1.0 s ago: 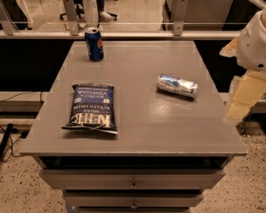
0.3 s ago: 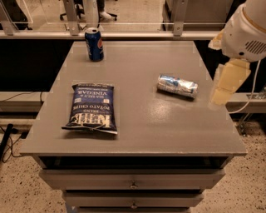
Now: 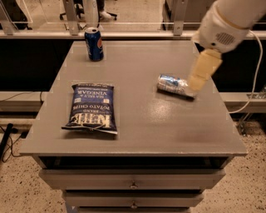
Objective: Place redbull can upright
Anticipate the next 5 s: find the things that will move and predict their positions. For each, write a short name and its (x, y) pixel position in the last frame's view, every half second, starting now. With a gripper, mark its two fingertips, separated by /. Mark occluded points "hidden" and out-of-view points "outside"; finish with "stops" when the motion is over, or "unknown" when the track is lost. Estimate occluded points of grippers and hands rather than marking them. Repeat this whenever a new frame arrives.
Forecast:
silver redbull can: (177, 87) (177, 87) (177, 87) (177, 87) (177, 87) (178, 86) (179, 85) (173, 70) (167, 54) (170, 53) (176, 55)
robot gripper with yellow fingers: (188, 94)/(192, 40) (166, 85)/(176, 43) (154, 85)/(164, 48) (153, 89)/(165, 56) (155, 93)/(167, 61) (157, 94)/(168, 67) (160, 88)/(167, 73) (152, 69)/(159, 56) (150, 54)/(155, 40) (158, 50)/(160, 36) (168, 49)/(169, 36)

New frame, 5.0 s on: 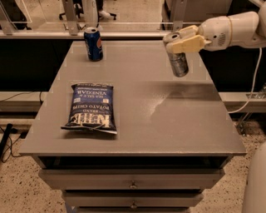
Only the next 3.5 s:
silver redbull can: (176, 55) (180, 58) (177, 62) (173, 67) (170, 71) stops
robot gripper with yellow fingers: (168, 49)/(169, 36) (174, 51)/(175, 39) (172, 56)/(174, 43) (169, 61)/(171, 48) (166, 66)/(167, 52) (163, 67)/(165, 54) (175, 72)/(174, 52) (194, 79)/(188, 50)

